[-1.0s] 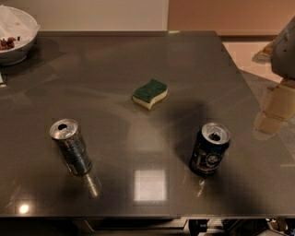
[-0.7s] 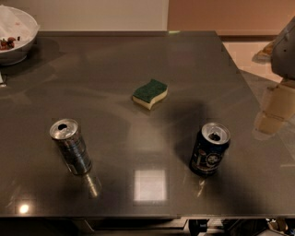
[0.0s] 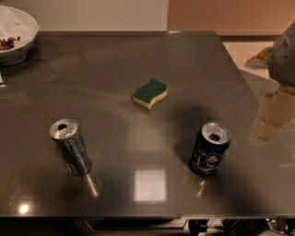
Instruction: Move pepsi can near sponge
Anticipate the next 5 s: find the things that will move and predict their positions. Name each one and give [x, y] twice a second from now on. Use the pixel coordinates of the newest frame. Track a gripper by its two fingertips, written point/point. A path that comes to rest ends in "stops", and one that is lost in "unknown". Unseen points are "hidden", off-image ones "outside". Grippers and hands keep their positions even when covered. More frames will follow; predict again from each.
dark blue pepsi can: [210, 149] [210, 149] [210, 149] [210, 149] [209, 146] [204, 139] [194, 123] [184, 108] [175, 99] [172, 96] [172, 96]
robot gripper: [246, 65]/[256, 142] [225, 82]/[245, 159] [208, 97]/[235, 175] [202, 108]/[227, 178] [201, 117]/[218, 165] [199, 117]/[207, 148] [190, 101]/[195, 130] [182, 85]/[184, 112] [175, 76]/[174, 102] [172, 74]/[170, 100] [171, 74]/[169, 99]

